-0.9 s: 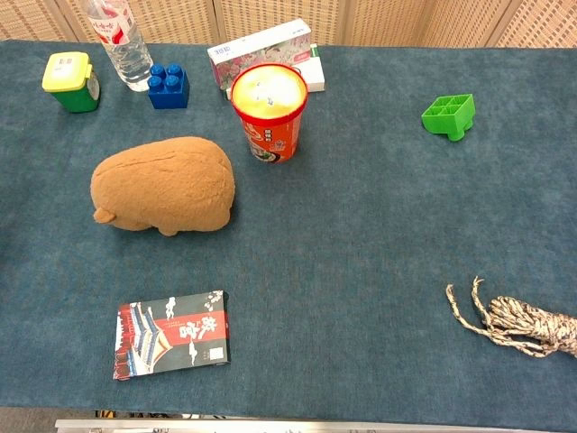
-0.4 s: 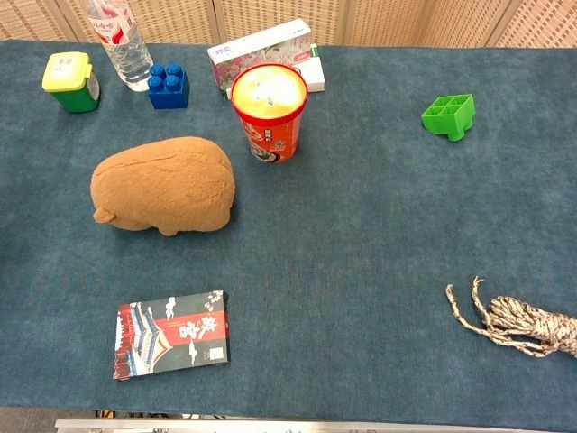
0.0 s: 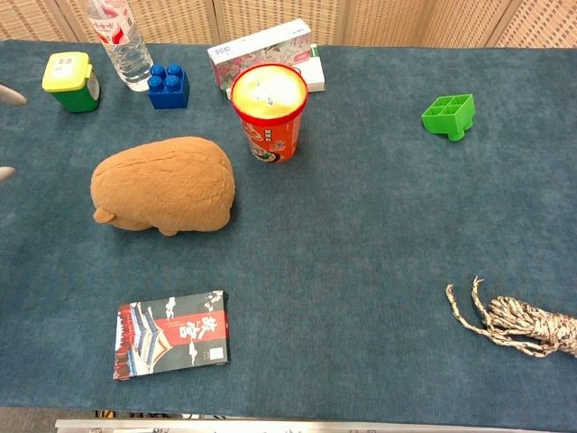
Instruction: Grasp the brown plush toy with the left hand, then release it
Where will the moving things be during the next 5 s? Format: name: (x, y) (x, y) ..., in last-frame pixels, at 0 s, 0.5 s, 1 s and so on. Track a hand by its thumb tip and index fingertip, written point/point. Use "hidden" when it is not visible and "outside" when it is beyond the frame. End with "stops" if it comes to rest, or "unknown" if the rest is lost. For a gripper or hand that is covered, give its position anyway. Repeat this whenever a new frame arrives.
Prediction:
brown plush toy: (164, 186) (164, 186) (164, 186) (164, 186) (164, 186) (159, 187) (162, 188) (155, 188) stops
white five-fingered robot hand: (13, 170)/(24, 101) (98, 147)/(142, 121) (172, 170)/(203, 146) (212, 187)/(235, 163) (227, 206)/(243, 179) (218, 215)/(232, 185) (232, 218)/(246, 188) (218, 213)/(227, 186) (217, 213)/(228, 186) (213, 214)/(225, 188) (204, 202)/(220, 175)

